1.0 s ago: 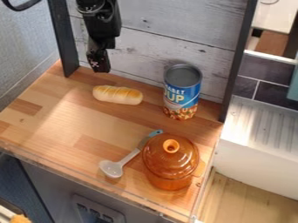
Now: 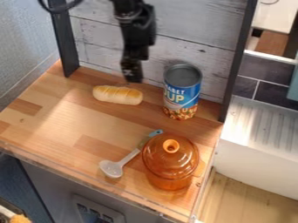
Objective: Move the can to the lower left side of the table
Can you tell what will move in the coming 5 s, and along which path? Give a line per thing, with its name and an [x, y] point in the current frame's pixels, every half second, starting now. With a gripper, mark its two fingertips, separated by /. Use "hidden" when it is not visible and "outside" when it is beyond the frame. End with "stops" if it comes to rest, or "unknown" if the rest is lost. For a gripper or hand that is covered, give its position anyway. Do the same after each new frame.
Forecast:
blue alphabet soup can: [182, 92] [182, 92] [182, 92] [181, 92] [180, 92] [157, 90] [139, 88] [117, 86] [89, 88] [65, 94] [46, 101]
toy bread loaf: [117, 95] [117, 95] [117, 95] [117, 95] [117, 95] [115, 95] [101, 92] [83, 89] [64, 87] [56, 83] [53, 80]
black robot gripper: [133, 81]/[135, 77] [178, 78]/[180, 73] [196, 88]/[198, 83] [202, 101]/[204, 96] [197, 112]/[199, 107] [177, 113]/[179, 108] [159, 109]/[162, 104] [139, 107]/[141, 102] [114, 102]/[116, 97] [94, 110]/[96, 104] [77, 114]/[80, 108]

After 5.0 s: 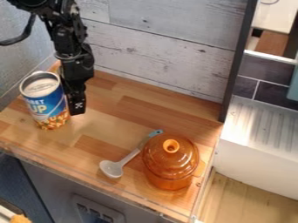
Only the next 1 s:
black robot gripper: [77, 114]/[80, 108] [83, 108]/[85, 103] [104, 95]/[106, 91]

